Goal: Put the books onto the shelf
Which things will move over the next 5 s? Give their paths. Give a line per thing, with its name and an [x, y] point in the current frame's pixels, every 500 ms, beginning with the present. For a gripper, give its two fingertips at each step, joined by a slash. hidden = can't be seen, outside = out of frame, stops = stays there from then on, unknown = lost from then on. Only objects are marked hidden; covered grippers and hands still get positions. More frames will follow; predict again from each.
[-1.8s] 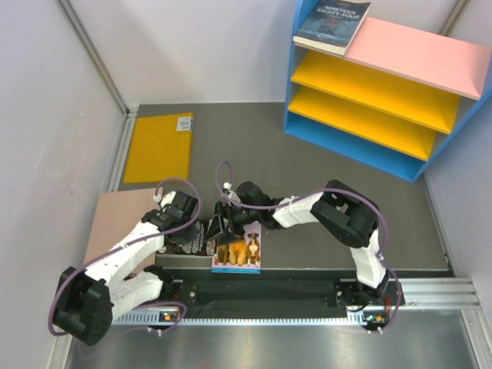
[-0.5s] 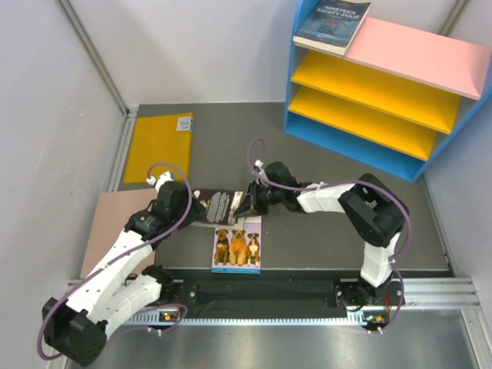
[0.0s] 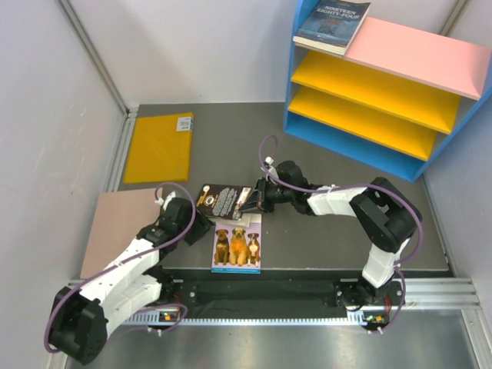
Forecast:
black Treehouse paperback book: [224, 203] [224, 204] [220, 211] [224, 208] [229, 206] [233, 205] [232, 205] [231, 207] [231, 206] [233, 202] [234, 199]
robot's left gripper: [204, 233]/[213, 225] [208, 227]/[214, 219] [208, 225]/[212, 221] [213, 207]/[213, 207] [214, 202]/[214, 202] [216, 210]/[223, 204] [214, 210]/[220, 204] [208, 221]/[214, 215] [204, 228]/[212, 221] [210, 216]/[218, 209] [216, 213]/[222, 207]
robot's right gripper: [239, 210]/[239, 210] [240, 211]/[240, 211] [229, 235]/[229, 235] [225, 247]/[227, 248] [247, 205]/[262, 204] [252, 209]/[266, 209] [246, 204]/[259, 205] [245, 204]/[257, 205] [244, 204]/[256, 205] [245, 210]/[257, 212] [242, 211]/[254, 213]

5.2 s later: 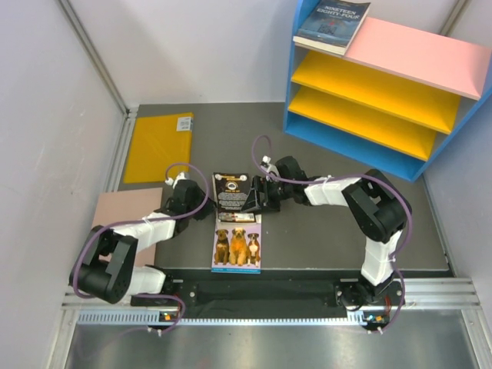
black Treehouse paperback book: [234, 198] [237, 196] [239, 194] [241, 192] [242, 195] [243, 197] [254, 183] [266, 169] [272, 167] [271, 189] [274, 208]
robot's left gripper: [217, 207]/[218, 206] [223, 191]/[223, 191] [224, 192]/[224, 192] [225, 194]/[225, 194] [228, 200]/[228, 200] [227, 204]/[227, 204] [230, 204]/[230, 204] [218, 207]/[227, 201] [223, 193]/[235, 185] [231, 193]/[244, 184] [229, 189]/[236, 176]
robot's right gripper: [241, 210]/[254, 213] [241, 210]/[253, 213] [244, 206]/[257, 211] [248, 201]/[261, 206] [252, 192]/[266, 195] [246, 187]/[258, 191] [245, 197]/[249, 200] [252, 197]/[254, 198] [279, 167]/[282, 166] [261, 194]/[264, 193] [270, 198]/[273, 197]

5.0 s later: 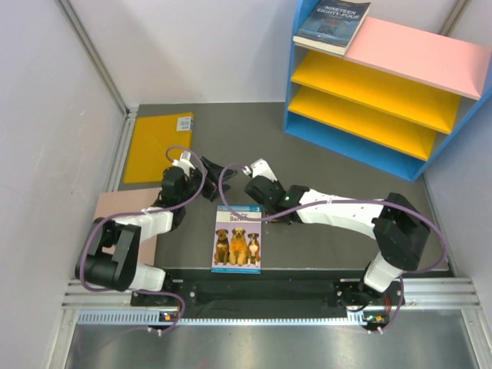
black Treehouse paperback book: [274, 209] hidden [267, 196] [263, 190] [264, 188] [264, 186] [264, 184] [266, 185] [269, 187] [274, 190] [280, 197]
robot's left gripper: [230, 185]/[236, 171] [240, 175]/[246, 161] [240, 186]/[247, 172] [251, 181]/[252, 179] [251, 179]/[253, 178] [254, 169]/[255, 168] [255, 171]/[255, 171] [258, 168]/[257, 168] [260, 169]/[259, 170] [268, 180]/[267, 180] [271, 180]/[270, 180]
robot's right gripper: [275, 198]/[278, 197] [280, 199]/[282, 197] [272, 197]/[274, 195] [266, 195]/[267, 193] [262, 199]/[274, 186] [278, 183]/[306, 169] [286, 192]/[307, 174] [289, 206]/[296, 193] [298, 195]/[310, 182] [299, 190]/[308, 178] [298, 199]/[300, 188]

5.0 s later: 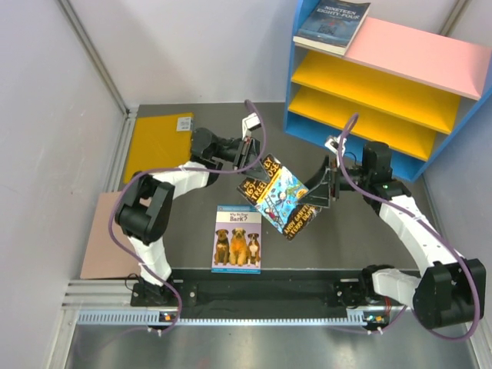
black Treehouse paperback book: [280, 197] [280, 192] [280, 183] [280, 133] [297, 48] [350, 8] [347, 11] [337, 14] [341, 16] [344, 19] [343, 23]
robot's left gripper: [271, 180]/[270, 180] [273, 175]/[273, 174] [249, 152]/[245, 142] [233, 166]/[229, 152] [277, 212]/[281, 209] [279, 226]/[289, 229] [282, 227]/[292, 229] stops
robot's right gripper: [298, 199]/[300, 188] [299, 197]/[299, 196] [298, 198]/[298, 197] [297, 143]/[298, 142] [310, 48]/[311, 48] [361, 9]/[361, 11] [350, 22]/[350, 25] [340, 18]/[340, 21] [343, 3]/[346, 27] [343, 16]/[353, 37] [339, 28]/[353, 46]

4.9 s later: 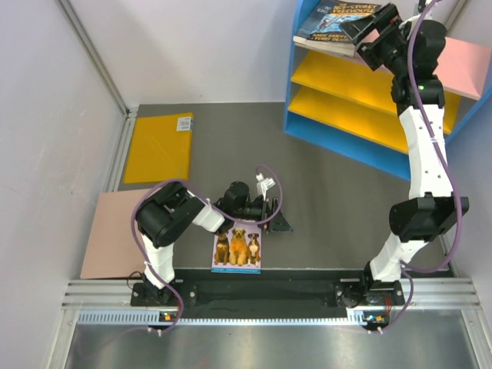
black Treehouse paperback book: [344, 23] [340, 22] [340, 22] [340, 22] [337, 20] [335, 18] stops
robot's left gripper: [284, 227]/[293, 229] [285, 227]/[293, 229] [285, 227]/[294, 230] [286, 227]/[294, 230] [286, 227]/[294, 230] [286, 227]/[294, 230] [286, 228]/[294, 230] [287, 212]/[297, 217] [247, 188]/[266, 191] [219, 233]/[219, 233] [219, 234]/[219, 234]
robot's right gripper: [340, 26]/[353, 44] [336, 27]/[350, 45] [356, 48]/[370, 63] [361, 58]/[361, 58] [357, 45]/[357, 45] [351, 39]/[351, 39] [348, 35]/[348, 35] [356, 72]/[356, 72] [300, 121]/[300, 121] [285, 217]/[295, 220] [256, 233]/[271, 236]

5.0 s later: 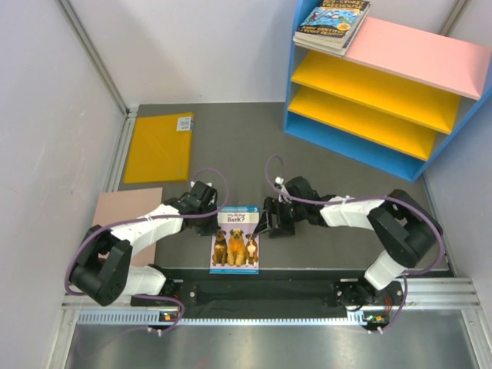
purple book with three dogs: [234, 240] [233, 238] [229, 238] [230, 232] [232, 222] [242, 200] [247, 176] [252, 170] [258, 162] [271, 139] [289, 105]
robot's left gripper: [219, 234]/[219, 234] [219, 233]/[219, 233] [217, 233]/[221, 232] [200, 213]/[221, 208] [218, 210]/[224, 209] [232, 183]/[232, 183] [241, 159]/[241, 159] [247, 150]/[247, 150] [248, 148]/[248, 148] [234, 144]/[241, 143] [214, 162]/[232, 158]
robot's right gripper: [254, 233]/[269, 236] [237, 230]/[252, 233] [242, 233]/[242, 233] [241, 225]/[241, 225] [244, 218]/[244, 218] [252, 207]/[262, 205] [260, 210]/[268, 208] [260, 203]/[262, 207] [262, 199]/[262, 201] [264, 193]/[264, 193] [280, 140]/[280, 140]

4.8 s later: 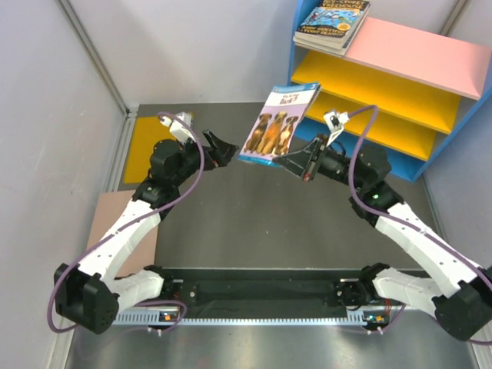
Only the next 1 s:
purple book with three dogs: [279, 125] [304, 74] [328, 23]
robot's left gripper: [219, 150]/[237, 146] [220, 203]/[237, 198] [238, 219]/[252, 215]
robot's right gripper: [274, 157]/[274, 157] [291, 104]/[291, 104] [333, 32]/[333, 32]

